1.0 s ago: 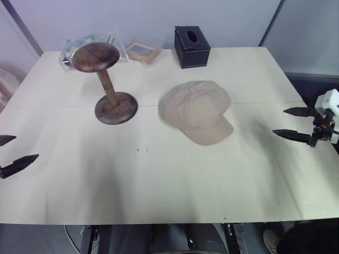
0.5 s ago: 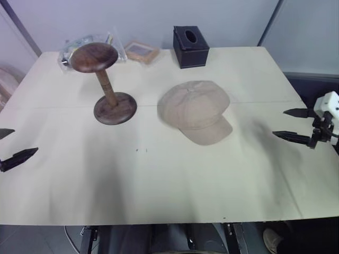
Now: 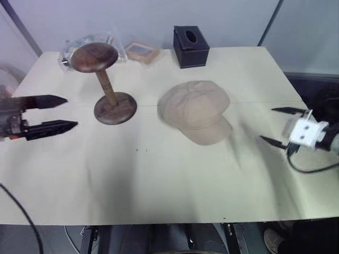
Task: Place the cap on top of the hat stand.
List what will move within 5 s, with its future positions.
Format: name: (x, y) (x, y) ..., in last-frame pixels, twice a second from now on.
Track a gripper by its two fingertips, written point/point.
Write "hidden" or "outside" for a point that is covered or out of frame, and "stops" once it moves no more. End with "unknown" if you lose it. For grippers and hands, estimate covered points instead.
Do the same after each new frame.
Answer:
beige cap: (195, 111) (190, 110) (177, 110) (175, 109) (177, 107) (169, 59) hidden (64, 69) (66, 81) (75, 78) (82, 77)
left gripper: (68, 101)/(78, 123) (103, 110)/(104, 138) (104, 111)/(106, 138) (103, 109)/(105, 135) (101, 108)/(104, 134) (63, 79)/(76, 102) outside outside outside outside (43, 117)/(64, 140)
right gripper: (271, 110)/(260, 136) (232, 128)/(226, 148) (209, 119)/(204, 136) (193, 112)/(192, 130) (192, 115)/(193, 120) (195, 66)/(194, 70) outside (87, 74)/(87, 78) (86, 92)/(87, 96) (104, 99)/(106, 119) (170, 89)/(165, 119)

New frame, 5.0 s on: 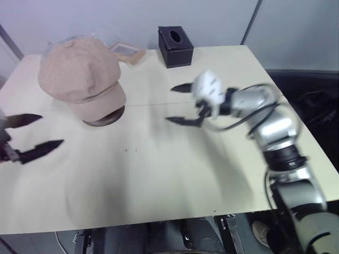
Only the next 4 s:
beige cap: (82, 77) (84, 76) (90, 75) (95, 74) (97, 75) stops
left gripper: (43, 117)/(64, 140) (82, 112)/(98, 137) (99, 105)/(114, 123) (99, 100)/(111, 115) (93, 101)/(98, 115) (89, 101)/(87, 112) (66, 112)/(74, 124) (43, 123)/(61, 136) (17, 113)/(41, 126)
right gripper: (170, 89)/(165, 119) (192, 48)/(192, 73) (202, 37)/(199, 60) (204, 45)/(205, 72) (207, 50)/(206, 78) (210, 53)/(208, 83) (215, 54)/(211, 80) (219, 54)/(214, 78) (225, 53)/(221, 75)

